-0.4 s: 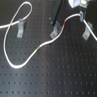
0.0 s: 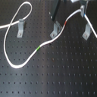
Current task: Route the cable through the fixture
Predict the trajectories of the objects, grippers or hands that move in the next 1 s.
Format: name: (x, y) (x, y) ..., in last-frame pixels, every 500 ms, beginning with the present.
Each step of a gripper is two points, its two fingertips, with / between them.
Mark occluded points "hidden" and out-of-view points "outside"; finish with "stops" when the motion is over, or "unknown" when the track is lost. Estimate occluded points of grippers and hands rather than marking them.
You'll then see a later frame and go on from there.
robot gripper: (82, 16)/(85, 16) (85, 12)/(87, 12) (84, 13)/(87, 12)

